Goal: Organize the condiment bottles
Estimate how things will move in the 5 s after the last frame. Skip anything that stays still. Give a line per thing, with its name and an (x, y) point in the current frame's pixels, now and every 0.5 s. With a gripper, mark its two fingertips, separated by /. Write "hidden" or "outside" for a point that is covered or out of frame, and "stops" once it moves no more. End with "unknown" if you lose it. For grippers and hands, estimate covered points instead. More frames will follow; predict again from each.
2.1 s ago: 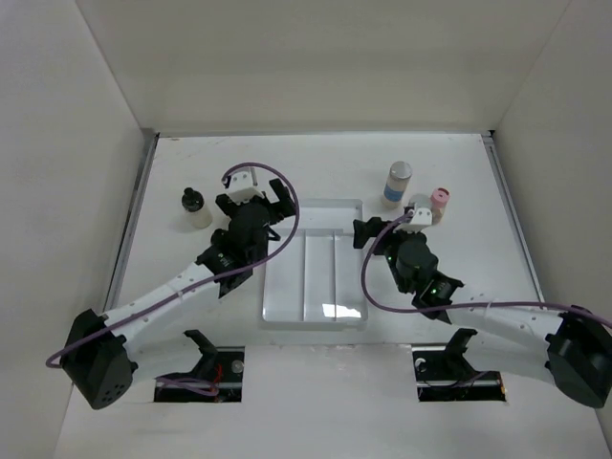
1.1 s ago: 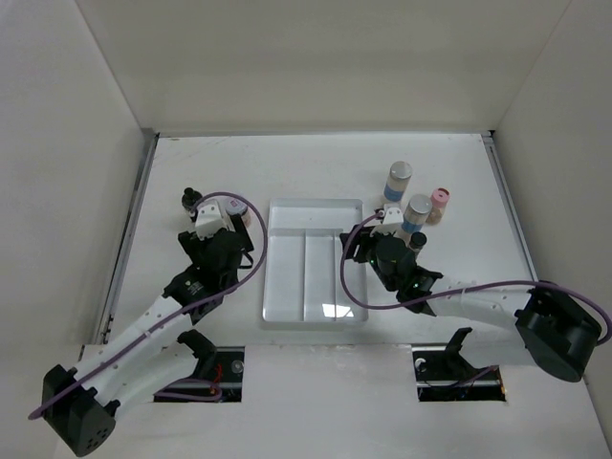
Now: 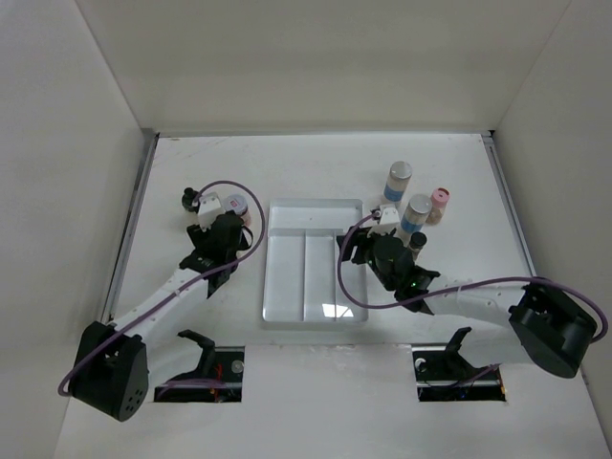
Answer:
robot's left gripper: (210, 241)/(232, 234) (229, 222)/(251, 217) (276, 193)/(297, 191) (277, 198)/(304, 196) (246, 183)/(279, 175) (187, 207)/(215, 189) (177, 213)/(202, 195) (184, 199)/(200, 188) (189, 203)/(206, 192) (201, 186)/(222, 174) (302, 172)/(325, 170)
robot's right gripper: (337, 236)/(357, 233) (336, 234)/(360, 230) (344, 229)/(368, 227) (347, 227)/(371, 226) (350, 228)/(367, 228) (344, 233)/(366, 231) (343, 234)/(366, 232) (341, 234)/(364, 232) (341, 234)/(364, 232) (343, 232)/(365, 230) (347, 229)/(369, 229)

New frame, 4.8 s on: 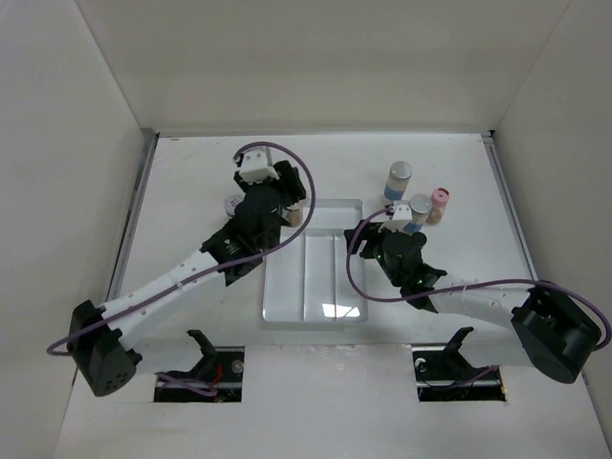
silver-capped bottle with blue label: (397, 184) (397, 184) (397, 184) (397, 184) (397, 184) (397, 184) (393, 182) (384, 178) (358, 183) (350, 201) (348, 205)
robot's left gripper: (271, 172)/(294, 168) (319, 181)/(340, 181) (314, 193)/(334, 193) (306, 196)/(339, 196) (307, 173)/(332, 172) (260, 217)/(277, 216) (245, 227)/(274, 223) (238, 226)/(268, 218) (235, 226)/(265, 217) (227, 230)/(258, 220) (219, 229)/(250, 214)
robot's right gripper: (346, 230)/(368, 229) (350, 228)/(372, 227) (352, 226)/(375, 226) (354, 223)/(377, 223) (370, 210)/(375, 211) (385, 159)/(415, 167) (388, 165)/(418, 171) (389, 169)/(410, 173) (349, 170)/(372, 169) (340, 194)/(361, 192) (345, 196)/(376, 196)

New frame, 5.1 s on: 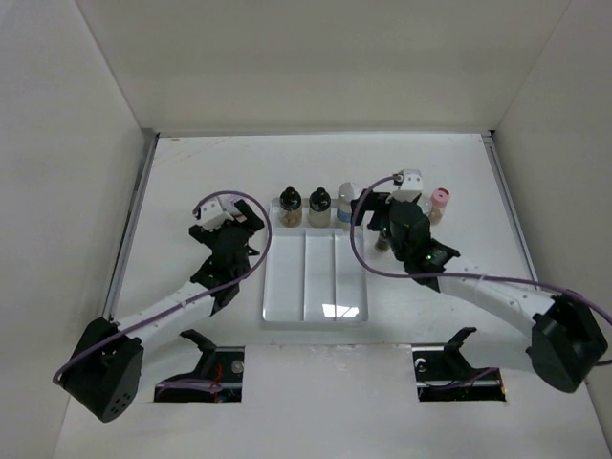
short jar with white lid: (237, 211) hidden hidden hidden hidden hidden hidden (289, 241) stops
robot's left gripper: (216, 221)/(246, 205) (214, 212)/(244, 198) (224, 208)/(246, 199) (220, 215)/(242, 208) (269, 229)/(292, 230) (279, 232)/(301, 233) (266, 224)/(300, 222) (234, 223)/(266, 214) (223, 235)/(253, 223) stops
robot's right gripper: (353, 201)/(384, 201) (350, 215)/(376, 214) (346, 219)/(373, 218) (345, 220)/(372, 218) (347, 219)/(373, 218) (348, 219)/(375, 218) (348, 218)/(375, 217) (361, 213)/(367, 213) (404, 179)/(437, 189) (409, 193)/(441, 202) (409, 201)/(430, 207)

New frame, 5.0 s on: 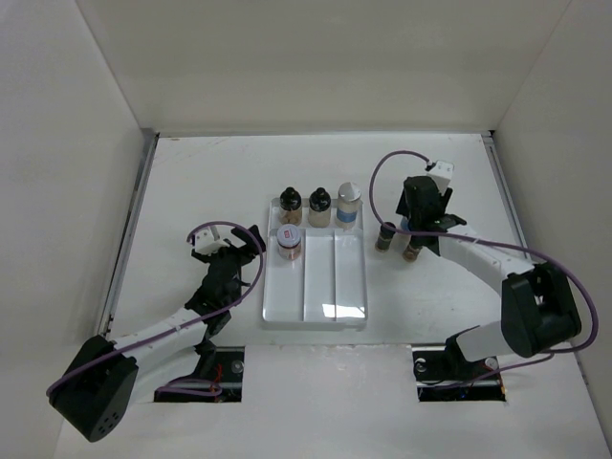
silver-capped bottle with blue label: (415, 215) hidden (303, 245) (284, 275) hidden (281, 282) stops
small black-lidded spice jar: (385, 236) (385, 236) (385, 236) (385, 236) (385, 236) (385, 236) (385, 236) (385, 236) hidden hidden (318, 239)
robot's left gripper: (226, 238)/(254, 225) (216, 239)/(244, 223) (203, 239)/(227, 220) (202, 240)/(225, 220) (203, 242)/(227, 222) (210, 244)/(233, 227) (212, 245)/(237, 228) stops
robot's right gripper: (409, 201)/(430, 207) (397, 176)/(423, 179) (294, 234)/(315, 221) (269, 274)/(287, 259) (268, 275)/(295, 252) (371, 198)/(397, 201) (379, 218)/(401, 221) (380, 225)/(395, 227) (336, 216)/(352, 214) (310, 231)/(325, 227) (311, 227)/(338, 221)

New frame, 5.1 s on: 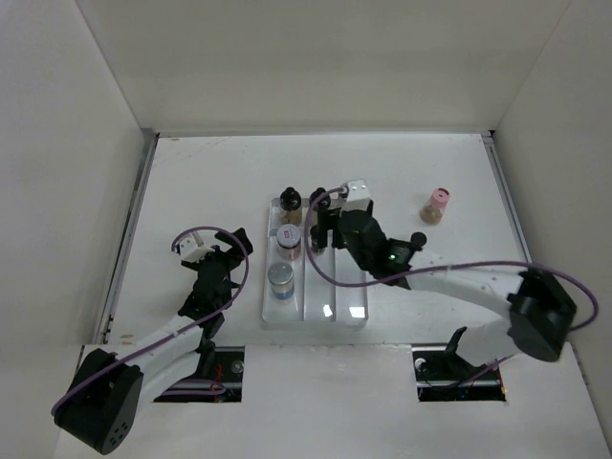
small black-lidded spice jar: (414, 247) (414, 247) (404, 242) (393, 238) hidden (319, 263) stops
pink-capped spice bottle: (435, 206) (435, 206) (435, 206) (435, 206) (435, 206) (435, 206) hidden hidden hidden (337, 293) (322, 297)
robot's right gripper: (319, 224)/(347, 219) (413, 219)/(444, 229) (409, 234)/(423, 238) (354, 229)/(369, 227) (313, 254)/(327, 249) (307, 255)/(332, 247) (394, 188)/(425, 198) (430, 191)/(456, 201) (402, 196)/(420, 199) (333, 280)/(349, 272) (311, 293)/(327, 284)

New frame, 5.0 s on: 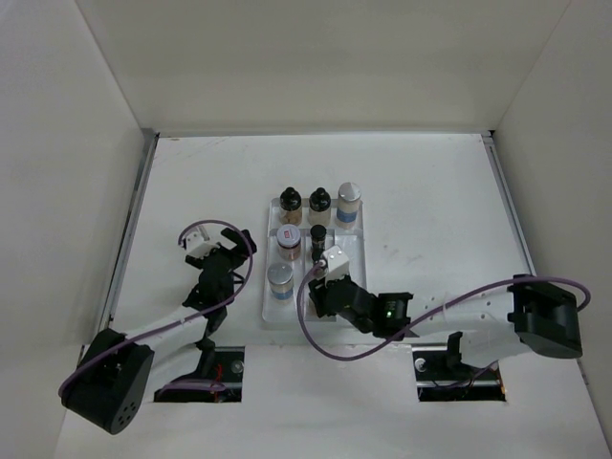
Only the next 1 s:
robot's left gripper: (220, 246)/(246, 230) (220, 239)/(248, 222) (212, 225)/(241, 206)
robot's right gripper: (310, 293)/(326, 283) (317, 277)/(346, 262) (392, 200)/(421, 212)

